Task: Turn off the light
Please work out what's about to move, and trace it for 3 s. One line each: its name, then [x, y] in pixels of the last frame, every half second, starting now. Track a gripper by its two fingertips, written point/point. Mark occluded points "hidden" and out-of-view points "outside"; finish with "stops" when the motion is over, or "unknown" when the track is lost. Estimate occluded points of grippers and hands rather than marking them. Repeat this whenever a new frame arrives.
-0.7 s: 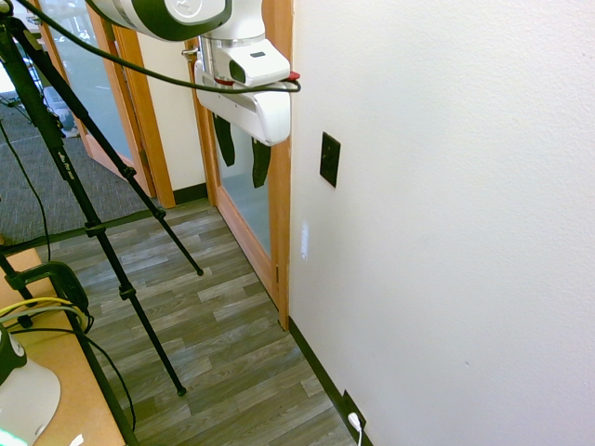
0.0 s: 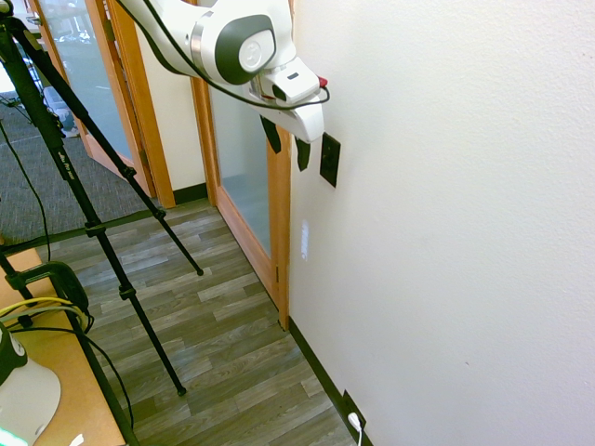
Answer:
gripper: [303, 166]/[280, 151] [326, 161]/[305, 147] [337, 161]/[318, 146] [333, 162]/[322, 152] [328, 156]/[324, 153] [325, 161]/[325, 161] [325, 162]/[325, 162]

